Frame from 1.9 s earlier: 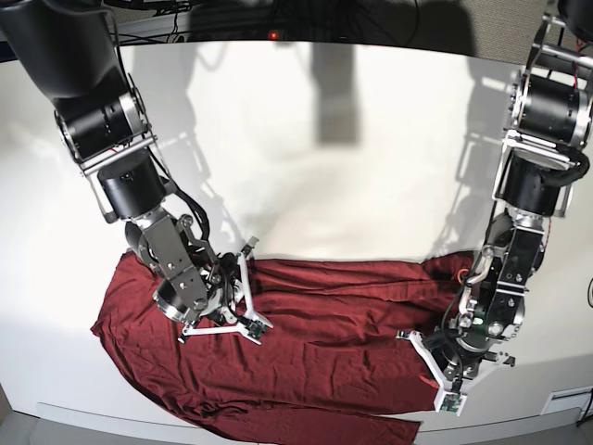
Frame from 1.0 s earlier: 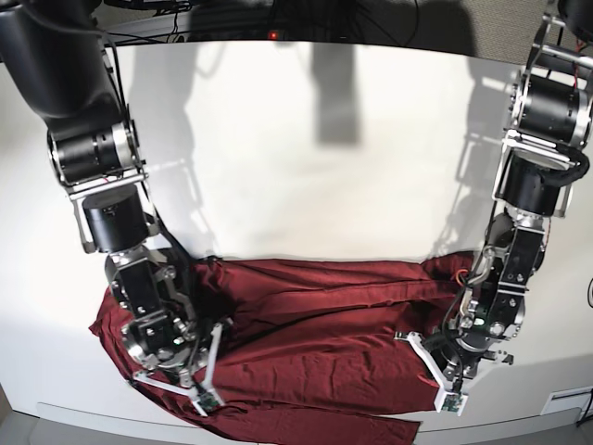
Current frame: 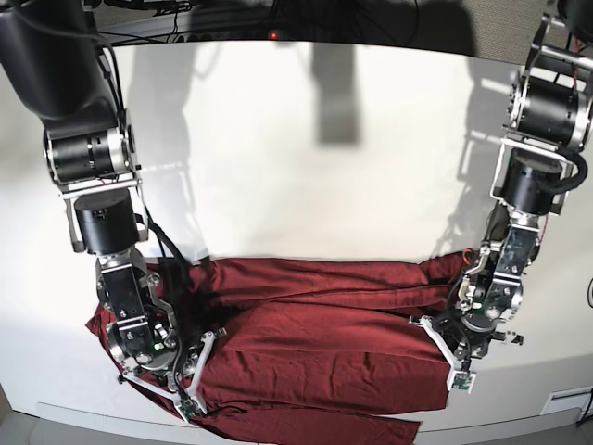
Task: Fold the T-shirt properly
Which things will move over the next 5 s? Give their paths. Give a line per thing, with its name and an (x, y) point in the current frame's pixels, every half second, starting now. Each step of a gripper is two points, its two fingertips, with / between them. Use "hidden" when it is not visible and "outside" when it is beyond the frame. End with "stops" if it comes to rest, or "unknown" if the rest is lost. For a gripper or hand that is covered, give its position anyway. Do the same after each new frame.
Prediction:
dark red long-sleeved T-shirt: (284, 340) (284, 340) (286, 340) (286, 340) (286, 340) (286, 340) (285, 340) (284, 340) (283, 336) (281, 333) (278, 329)
robot's left gripper: (450, 357)/(448, 357) (460, 369)/(458, 369) (466, 364)/(464, 363) (462, 336)/(460, 336) (471, 348)/(456, 343) (447, 334)/(430, 330) (437, 305)/(420, 302) (439, 299)/(423, 298) (439, 271)/(423, 270) (460, 261)/(444, 260) (459, 229)/(444, 227)
robot's right gripper: (199, 374)/(199, 374) (183, 359)/(183, 359) (165, 362)/(164, 362) (163, 360)/(163, 361) (170, 362)/(153, 371) (192, 344)/(173, 352) (148, 322)/(130, 323) (170, 317)/(153, 317) (170, 304)/(153, 304) (151, 275)/(135, 276) (125, 244)/(110, 247)

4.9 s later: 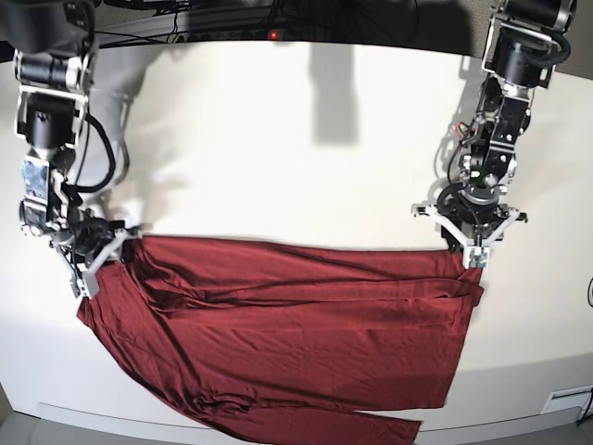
dark red long-sleeved T-shirt: (280, 330) (272, 323) (266, 317) (268, 313) (276, 293) (284, 273) (284, 241) (283, 209) (282, 192) stops
robot's left gripper: (458, 234)/(442, 231) (458, 216)/(442, 213) (450, 297)/(434, 296) (437, 254)/(421, 252) (439, 212)/(424, 209) (473, 170)/(457, 166) (478, 124)/(462, 120) (469, 77)/(453, 72) (469, 69)/(453, 64) (472, 78)/(456, 73) (472, 82)/(456, 75)
robot's right gripper: (133, 254)/(118, 256) (122, 240)/(106, 243) (133, 242)/(117, 245) (142, 237)/(127, 241) (152, 202)/(136, 208) (148, 166)/(132, 173) (143, 121)/(126, 130) (117, 101)/(100, 108) (111, 85)/(94, 93) (108, 92)/(92, 100) (108, 127)/(91, 135)

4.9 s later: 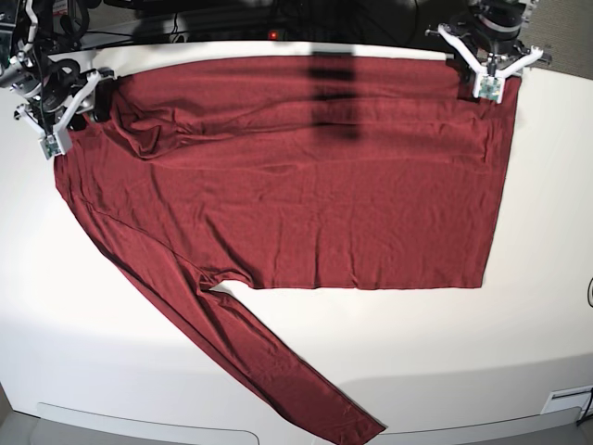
robot's left gripper: (473, 79)/(456, 73) (489, 103)/(472, 96) (509, 150)/(490, 146) (520, 153)/(475, 143) (520, 161)/(474, 151) (509, 161)/(462, 155) (486, 288)/(436, 275) (485, 325)/(450, 313) (487, 274)/(458, 269) (464, 272)/(435, 270) (458, 272)/(439, 271)
robot's right gripper: (107, 122)/(89, 130) (111, 138)/(93, 147) (123, 176)/(104, 185) (141, 170)/(103, 186) (154, 172)/(113, 186) (165, 196)/(124, 207) (162, 284)/(120, 294) (251, 325)/(208, 351) (231, 328)/(189, 350) (231, 324)/(188, 347) (231, 322)/(189, 345)

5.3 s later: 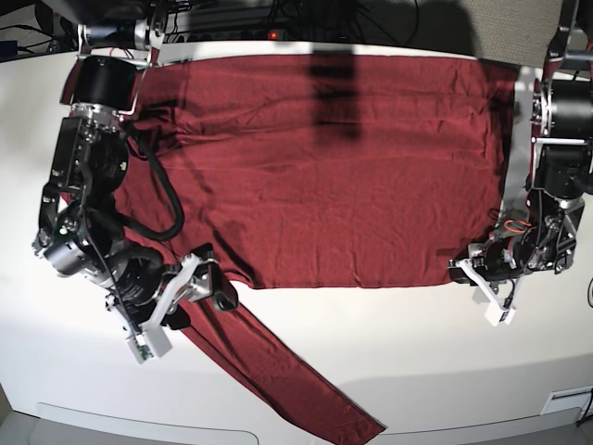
dark red long-sleeved T-shirt: (282, 188) (282, 188) (282, 188) (282, 188) (282, 188) (283, 198) (279, 193) (275, 184) (271, 175) (269, 170) (269, 169)
robot's left gripper: (449, 270)/(447, 270) (448, 272)/(447, 271) (448, 272)/(447, 272) (448, 273)/(447, 272) (449, 277)/(447, 277) (463, 292)/(462, 291) (474, 259)/(473, 258) (469, 220)/(467, 219) (475, 187)/(474, 185) (472, 163)/(471, 161) (475, 160)/(470, 156)
robot's right gripper: (232, 315)/(190, 336) (220, 298)/(182, 312) (241, 295)/(206, 309) (243, 279)/(209, 293) (225, 279)/(223, 280) (215, 311)/(213, 312) (212, 290)/(209, 292) (200, 239)/(197, 241) (193, 207)/(190, 209) (188, 199)/(185, 202) (194, 173)/(183, 185)

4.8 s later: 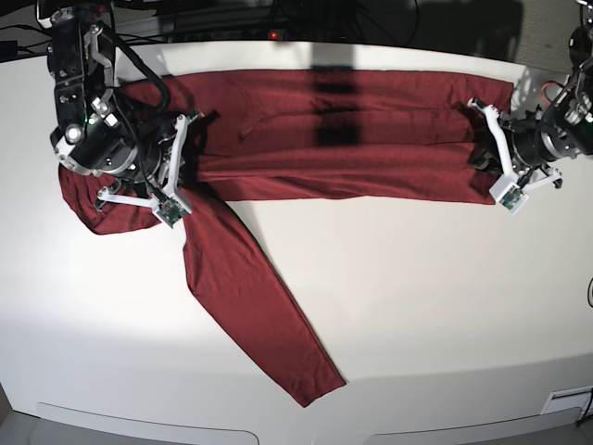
dark red long-sleeved T-shirt: (269, 169) (269, 168) (269, 168) (269, 168) (269, 168) (269, 168) (270, 167) (274, 162) stops
robot's left gripper: (473, 162)/(470, 158) (483, 159)/(467, 144) (498, 160)/(483, 144) (517, 153)/(502, 138) (514, 219)/(497, 202) (525, 282)/(506, 269) (526, 278)/(507, 265) (525, 280)/(506, 267) (505, 280)/(485, 268) (507, 275)/(488, 262) (507, 275)/(487, 262)
robot's right gripper: (190, 184)/(187, 187) (206, 170)/(179, 198) (210, 175)/(183, 204) (213, 204)/(185, 234) (238, 319)/(204, 332) (271, 327)/(239, 330) (297, 280)/(267, 286) (335, 192)/(310, 211) (327, 261)/(297, 281) (321, 296)/(290, 308) (370, 259)/(343, 275)

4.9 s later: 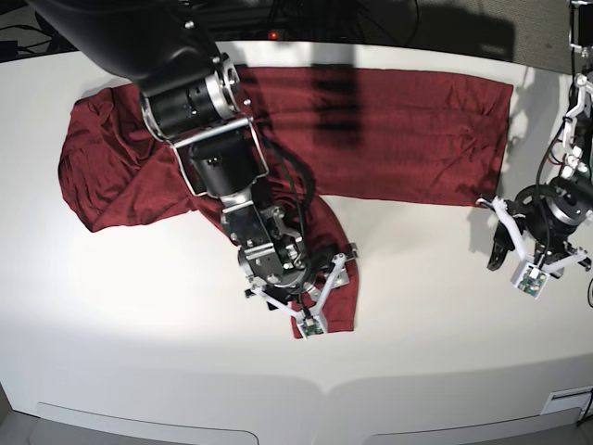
robot's left gripper: (507, 275)/(488, 262) (507, 276)/(487, 264) (506, 276)/(487, 264) (507, 276)/(487, 264) (498, 293)/(477, 281) (438, 261)/(415, 256) (409, 270)/(381, 263) (408, 247)/(400, 244) (406, 252)/(405, 252) stops
robot's right gripper: (361, 268)/(332, 282) (406, 229)/(385, 253) (433, 201)/(412, 224) (442, 190)/(426, 222) (386, 331)/(357, 353) (239, 298)/(209, 319) (189, 277)/(158, 289) (193, 278)/(163, 290) (226, 232)/(198, 247) (232, 209)/(211, 223) (225, 217)/(221, 219)

